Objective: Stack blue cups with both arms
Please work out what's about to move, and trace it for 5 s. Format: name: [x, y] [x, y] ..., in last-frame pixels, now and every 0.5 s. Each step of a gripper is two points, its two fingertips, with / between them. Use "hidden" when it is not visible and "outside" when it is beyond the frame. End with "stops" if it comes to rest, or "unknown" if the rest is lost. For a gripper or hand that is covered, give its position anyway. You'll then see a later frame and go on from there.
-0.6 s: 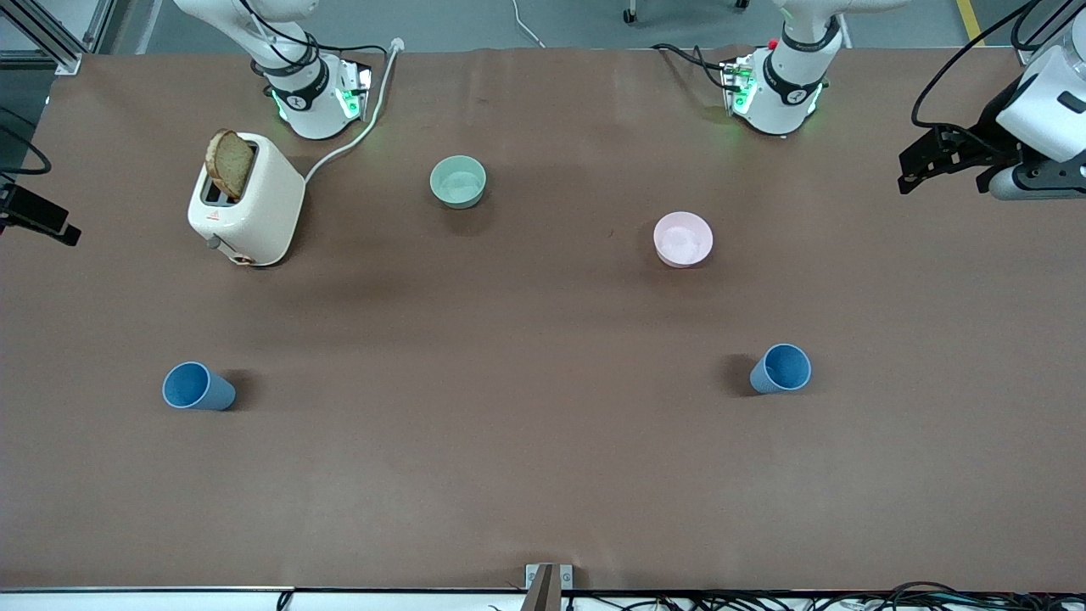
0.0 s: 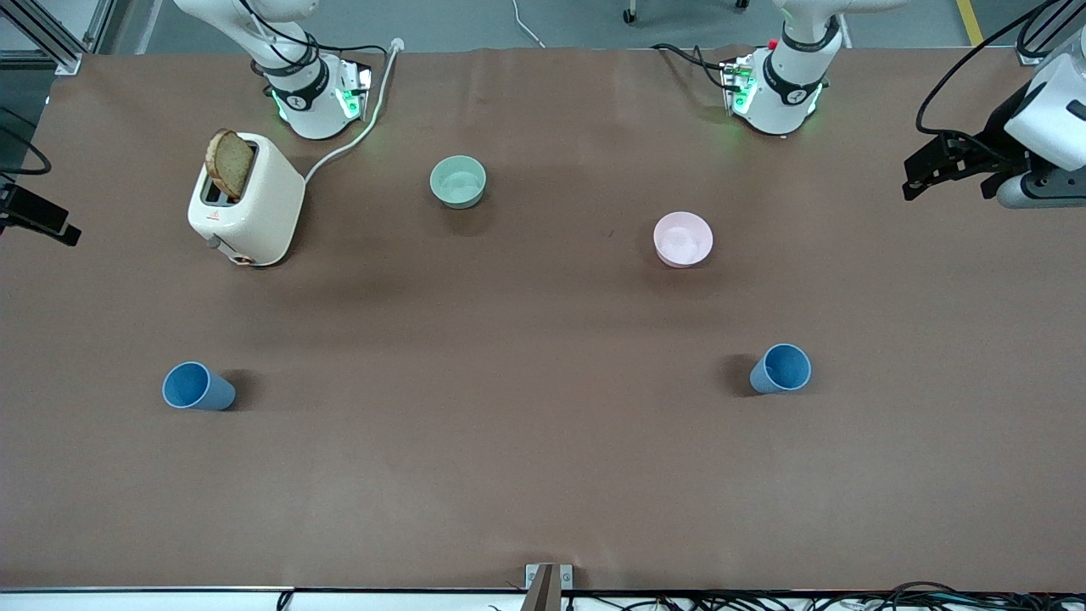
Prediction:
blue cup: [199, 387] [199, 387] [199, 387] [199, 387] [199, 387] [196, 388] [178, 390] [177, 366] [202, 311] [233, 320] [289, 320]
blue cup: [781, 368] [781, 368] [781, 368] [781, 368] [781, 368] [781, 365] [772, 363] [663, 343] [541, 299] [537, 304] [545, 312]
robot's left gripper: [908, 194]/[980, 193] [902, 235]/[971, 232] [854, 327]/[910, 322] [814, 359]/[858, 355] [799, 361]/[834, 358] [800, 360]/[810, 359] [800, 363]/[803, 363] [678, 335]/[681, 335] [555, 287]/[557, 286] [552, 294]/[554, 293] [552, 305]/[565, 298]
robot's right gripper: [5, 229]/[75, 239] [16, 259]/[83, 269] [57, 352]/[115, 356] [118, 391]/[169, 393] [141, 392]/[187, 391] [172, 392]/[183, 393] [147, 391]/[150, 392] [153, 367]/[155, 368] [176, 311]/[178, 311] [209, 320]/[212, 320] [263, 321]/[266, 322]

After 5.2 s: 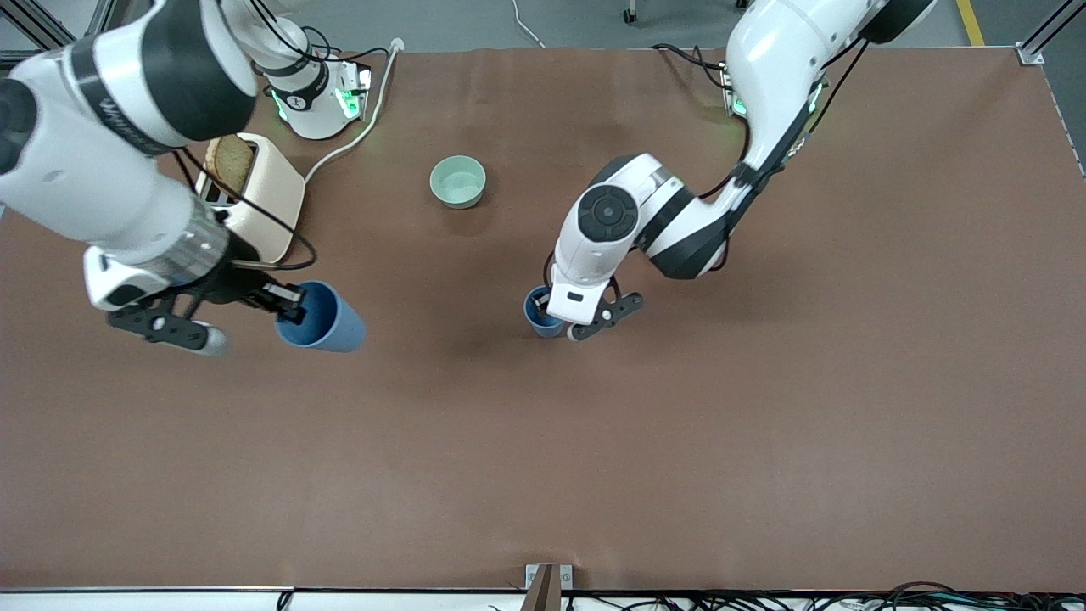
blue cup: [319, 317] [464, 314] [540, 306] [545, 299] [546, 296] [546, 306] stops
robot's left gripper: [549, 309]/[574, 295] [669, 300]/[723, 272] [876, 281]/[947, 261] [919, 250]/[995, 237] [932, 214]/[1006, 216] [894, 211]/[966, 216] [901, 210]/[973, 213] stops
robot's right gripper: [296, 317]/[298, 317] [443, 313]/[445, 314] [516, 304]/[518, 305] [521, 296]/[523, 296] [524, 292]/[526, 292] [522, 298]/[532, 299] [469, 305]/[515, 315] [256, 291]/[313, 309] [92, 276]/[149, 293] [23, 249]/[82, 259] [50, 246]/[114, 261]

